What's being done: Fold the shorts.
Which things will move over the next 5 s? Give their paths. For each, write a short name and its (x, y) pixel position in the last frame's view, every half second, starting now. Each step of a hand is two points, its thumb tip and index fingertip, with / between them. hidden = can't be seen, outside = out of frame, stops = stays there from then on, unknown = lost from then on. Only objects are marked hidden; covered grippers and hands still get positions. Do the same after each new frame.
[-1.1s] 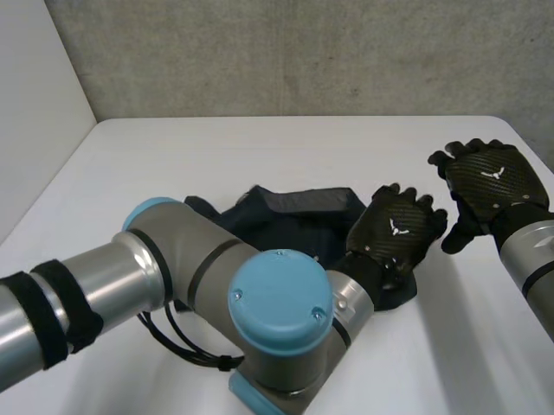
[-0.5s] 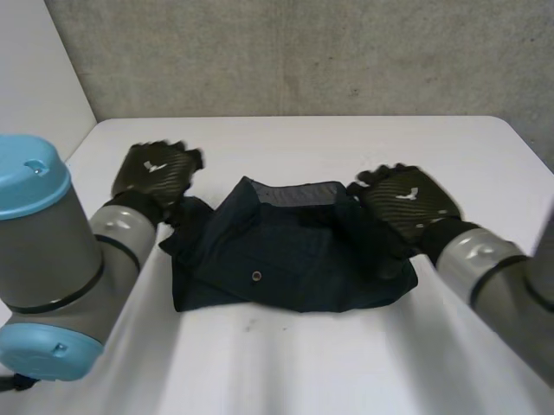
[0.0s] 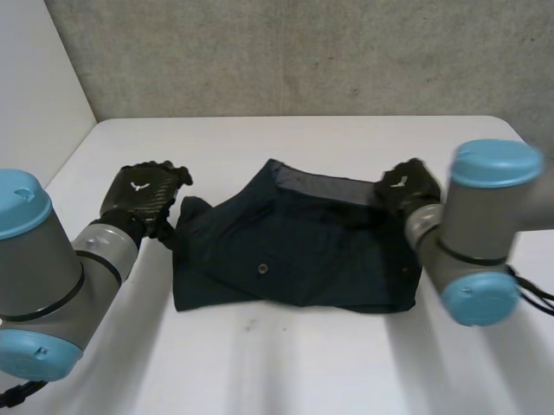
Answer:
dark navy shorts: (296, 242) (318, 247) (335, 249) (330, 242) (322, 244) (303, 243) (295, 215) (255, 68) (278, 179) (284, 252) (284, 269)
left black robot hand: (176, 246)/(190, 180) (176, 241)/(189, 178) (176, 235)/(188, 173) (182, 227)/(194, 162) (207, 216)/(218, 187) (194, 181)/(208, 156) (203, 184)/(218, 160) outside (213, 268)/(222, 239) (205, 326)/(221, 290) (198, 335)/(217, 297)
right black robot hand: (386, 210)/(375, 192) (338, 195)/(314, 165) (300, 180)/(270, 144) (312, 172)/(295, 150) (360, 194)/(334, 160) (395, 228)/(361, 161) (374, 198)/(352, 171) outside (398, 251)/(384, 228) (425, 294)/(390, 238) (438, 295)/(398, 233)

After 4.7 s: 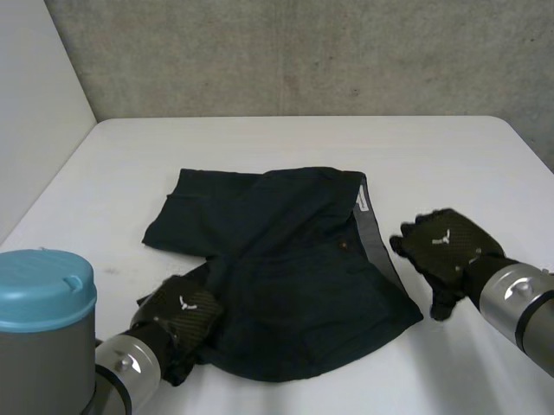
dark navy shorts: (284, 271) (284, 267) (284, 262) (301, 261) (273, 77) (283, 166) (300, 277) (317, 249) (320, 239) (330, 242) (343, 246)
left black robot hand: (201, 354)/(221, 316) (195, 321)/(214, 285) (190, 288)/(207, 254) (200, 256)/(214, 226) outside (209, 261)/(217, 233) (193, 327)/(202, 299) (230, 219)/(239, 199) (210, 173)/(222, 100) (207, 202)/(219, 115) (212, 244)/(225, 155)
right black robot hand: (438, 316)/(393, 243) (438, 282)/(402, 226) (437, 248)/(410, 209) (420, 237)/(402, 212) outside (390, 232)/(378, 208) (421, 319)/(408, 296) (410, 227)/(398, 207) (435, 183)/(422, 120) (443, 189)/(430, 133) (444, 201)/(431, 168)

